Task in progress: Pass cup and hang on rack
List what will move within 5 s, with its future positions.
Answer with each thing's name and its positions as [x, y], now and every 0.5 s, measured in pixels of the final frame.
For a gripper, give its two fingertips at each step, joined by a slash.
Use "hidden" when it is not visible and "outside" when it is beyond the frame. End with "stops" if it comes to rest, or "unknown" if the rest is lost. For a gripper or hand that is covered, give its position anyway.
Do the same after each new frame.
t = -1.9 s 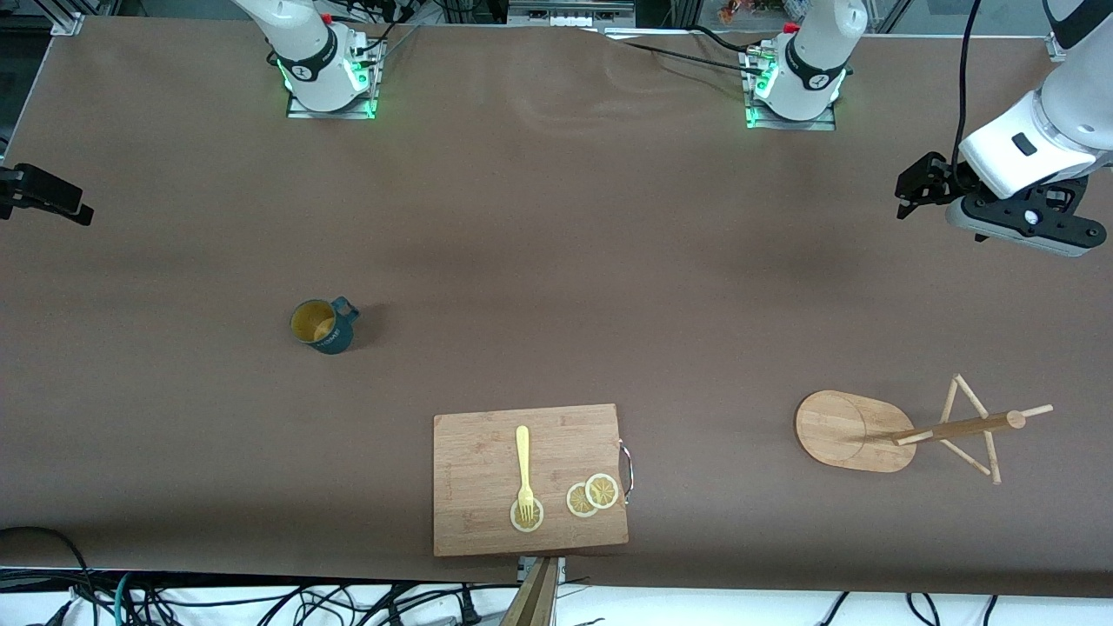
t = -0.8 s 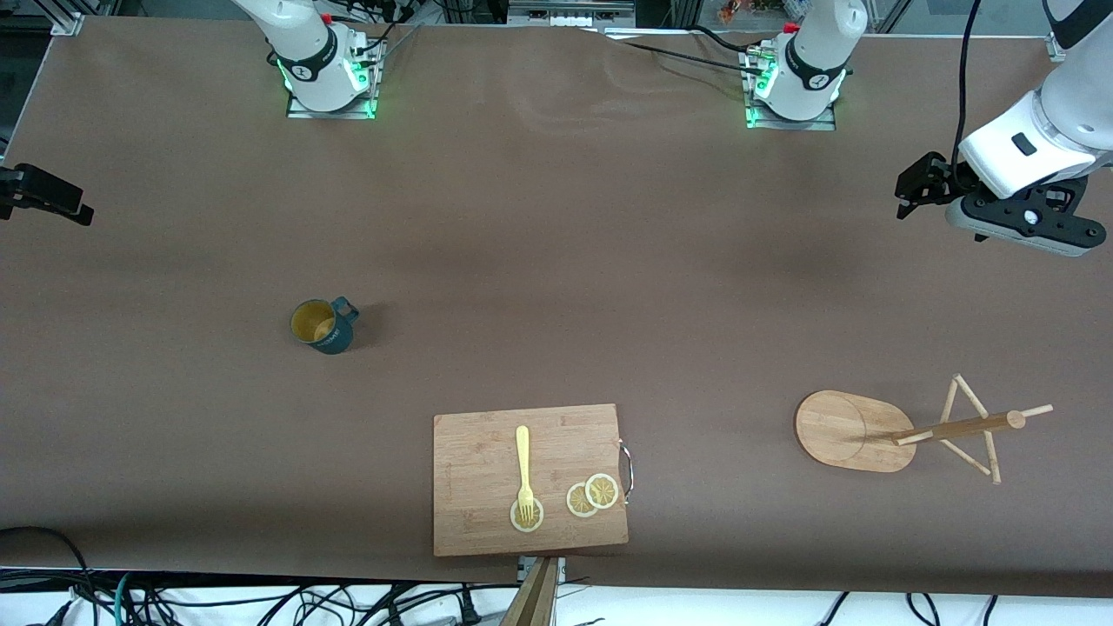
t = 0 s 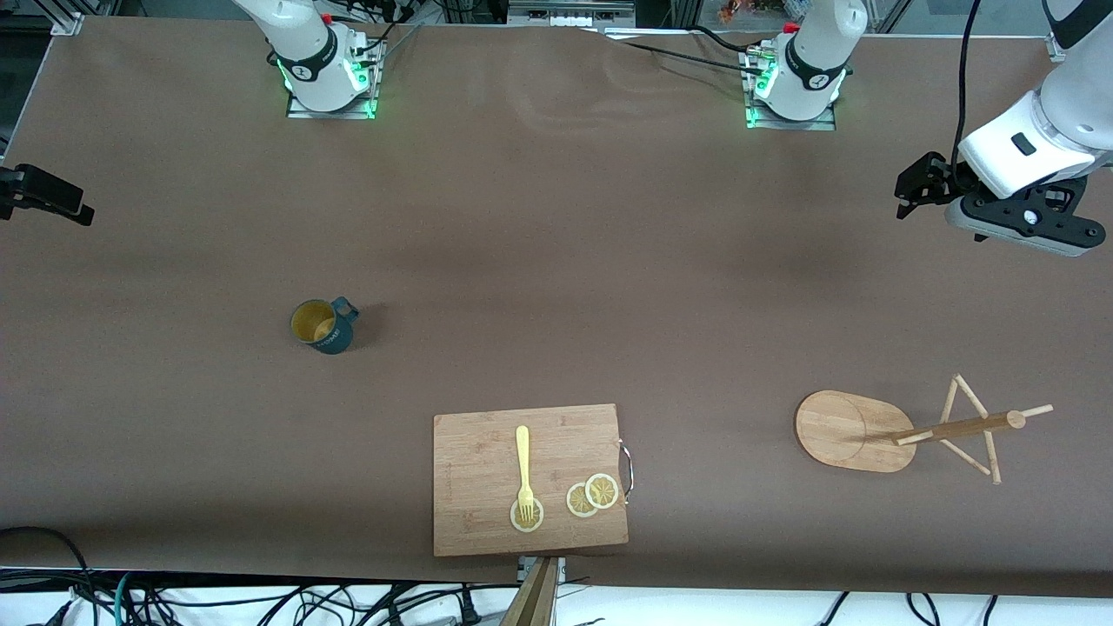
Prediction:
robot's right gripper: [14, 212]/[88, 218] [23, 218]/[96, 224] [24, 219]/[97, 225] [57, 234]/[125, 239] [85, 240]/[152, 243] [160, 283]/[222, 279] [214, 332]/[269, 318] [247, 347]/[294, 325] [263, 346]/[307, 322] [279, 338]/[306, 323] [303, 331]/[305, 330]

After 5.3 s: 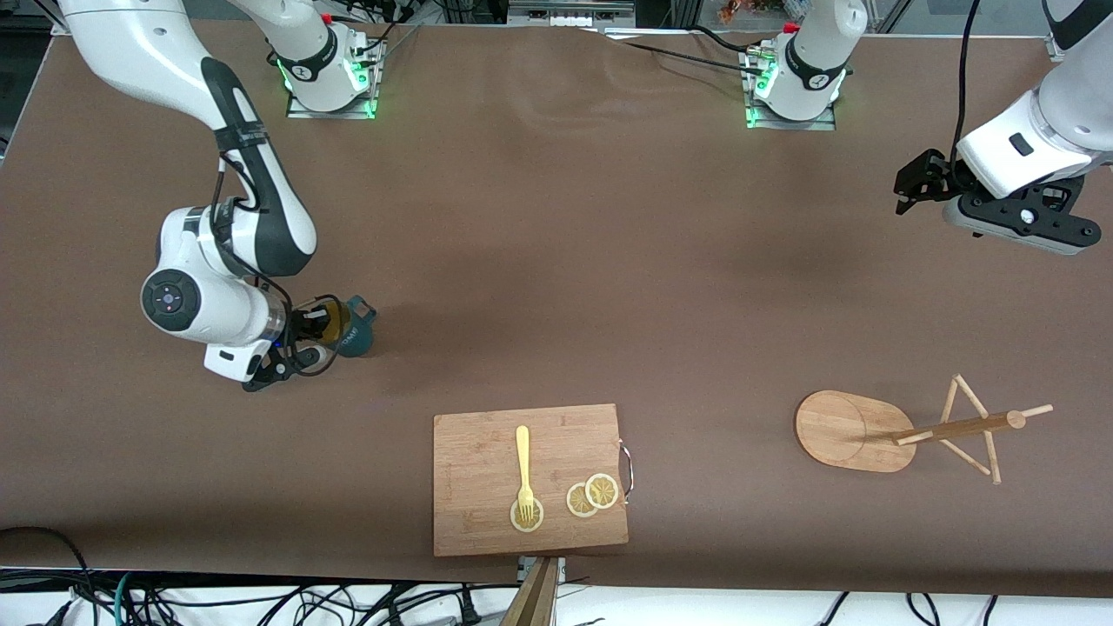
teal cup with yellow interior: [346, 329] [434, 322] [493, 308] [555, 295] [608, 273] [630, 259] stops
robot's left gripper: [902, 206]/[972, 226] [902, 205]/[971, 224] [902, 205]/[972, 224] [902, 205]/[972, 224] [902, 205]/[972, 224] [902, 201]/[971, 221] [900, 199]/[968, 218] [887, 196]/[952, 216] [841, 209]/[894, 236] [783, 219]/[804, 263] [729, 232]/[734, 283]
robot's right gripper: [315, 335]/[317, 334] [403, 319]/[405, 319] [466, 297]/[468, 297] [535, 281]/[537, 282] [586, 259]/[588, 260] [604, 245]/[605, 245] [606, 245]/[612, 247] [599, 241]/[637, 253] [541, 257]/[592, 266] [400, 297]/[460, 295] [276, 312]/[342, 305]

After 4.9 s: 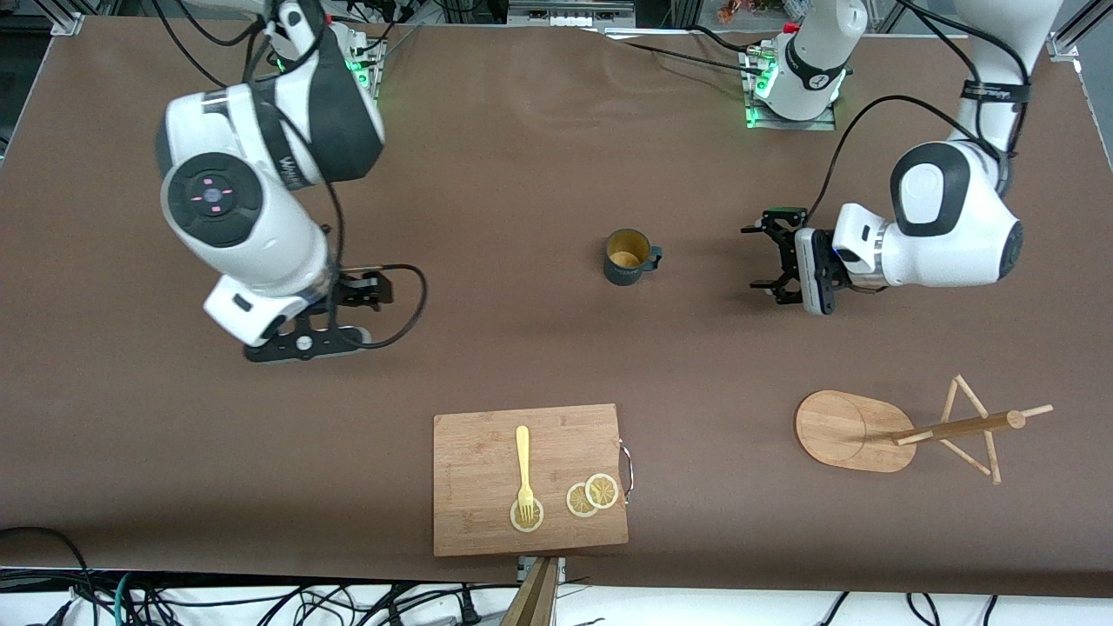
teal cup with yellow interior: [628, 257] [628, 257] [628, 257] [628, 259] [628, 262] [678, 261] [754, 255] [816, 265] [875, 277] [909, 310] [934, 339]
robot's left gripper: [744, 231]/[753, 280] [692, 235]/[694, 283] [656, 236]/[655, 278] [645, 252]/[645, 270] [646, 260]/[645, 270] [693, 258]/[692, 270] [788, 235]/[785, 246] [873, 236]/[867, 245] [902, 268]/[894, 274] [940, 298]/[929, 302] [959, 327]/[946, 329]
robot's right gripper: [308, 311]/[372, 305] [191, 305]/[260, 302] [50, 247]/[123, 254] [13, 202]/[84, 213] [34, 204]/[108, 213] stops

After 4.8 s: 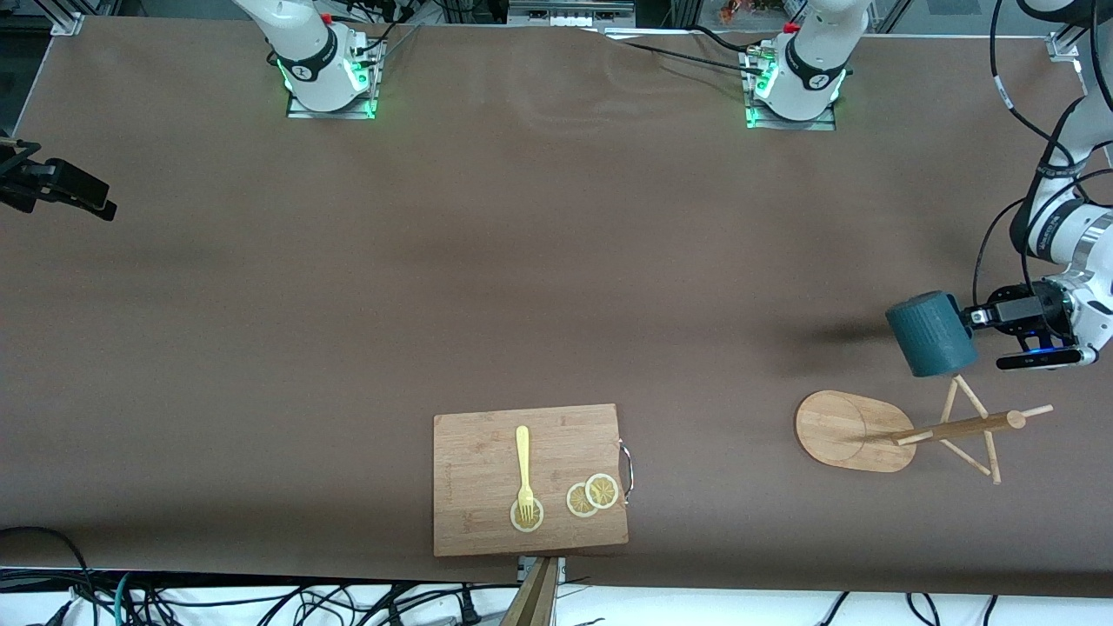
teal cup with yellow interior: [932, 334] [939, 352] [943, 355] [948, 363] [954, 378] [958, 389] [951, 389] stops
robot's left gripper: [954, 317]/[942, 319] [961, 337]/[948, 339] [967, 338]/[954, 340] [970, 344]/[957, 347] [968, 361]/[956, 364] [974, 370]/[961, 373] [998, 371]/[965, 377] [1035, 355]/[987, 369] [1066, 328]/[1043, 344] [1071, 285]/[1093, 307] [931, 291]/[983, 309]

